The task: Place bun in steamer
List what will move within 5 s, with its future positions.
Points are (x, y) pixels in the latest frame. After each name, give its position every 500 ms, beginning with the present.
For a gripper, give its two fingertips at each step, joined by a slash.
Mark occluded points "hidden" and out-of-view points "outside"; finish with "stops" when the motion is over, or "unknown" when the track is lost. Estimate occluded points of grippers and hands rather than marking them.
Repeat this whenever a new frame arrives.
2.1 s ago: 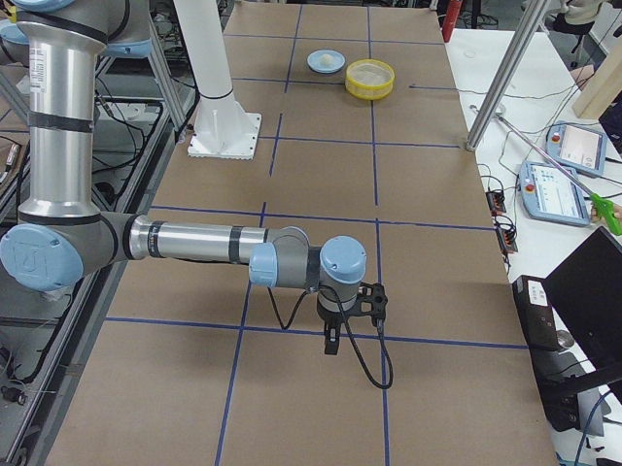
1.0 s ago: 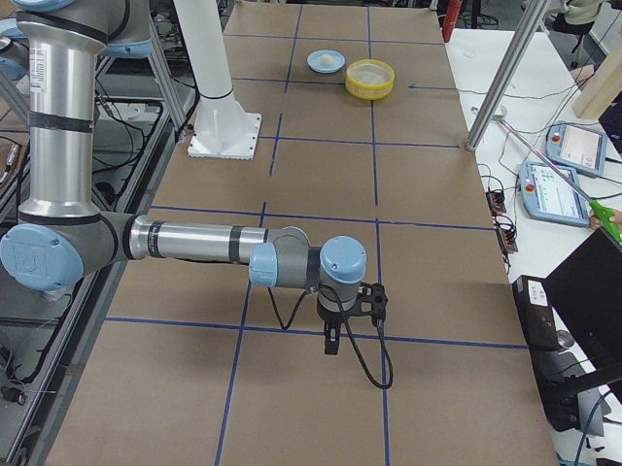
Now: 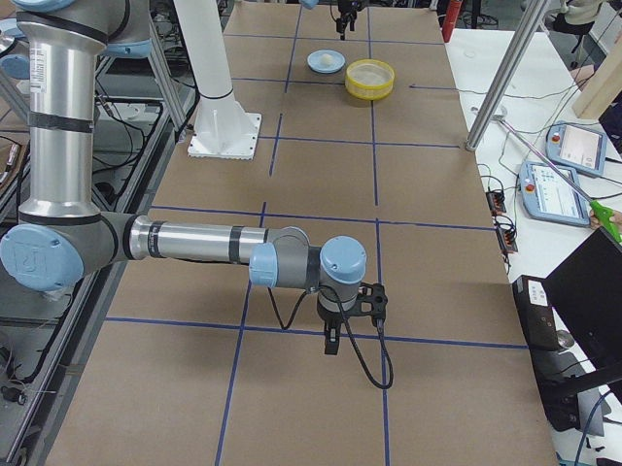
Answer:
white bun: (326, 60) (326, 60) (326, 60) (326, 60) (326, 60) (326, 60) (326, 60) (328, 57) (331, 54) (341, 49) (356, 50)
right gripper (far arm): (343, 39)/(352, 31) (332, 49)/(340, 41) (322, 59)/(328, 51) (319, 63)/(325, 54) (321, 64)/(326, 55) (322, 64)/(326, 56) (323, 64)/(327, 57) (326, 61)/(329, 54) (329, 58)/(332, 51) (339, 52)/(341, 46) (354, 53)/(356, 47)

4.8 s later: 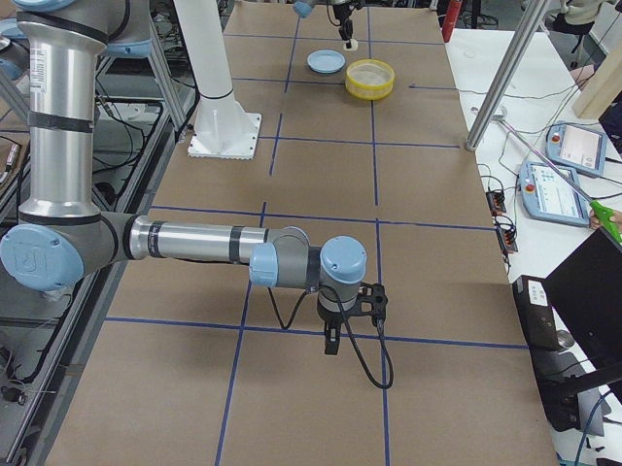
white bun: (351, 45) (364, 59) (373, 70) (370, 73) stops
right gripper (far arm): (349, 48)/(351, 42) (363, 62)/(364, 56) (372, 74)/(373, 67) (370, 76)/(370, 69) (368, 79)/(368, 72) (368, 78)/(368, 70) (369, 76)/(369, 68) (374, 67)/(373, 59) outside outside outside

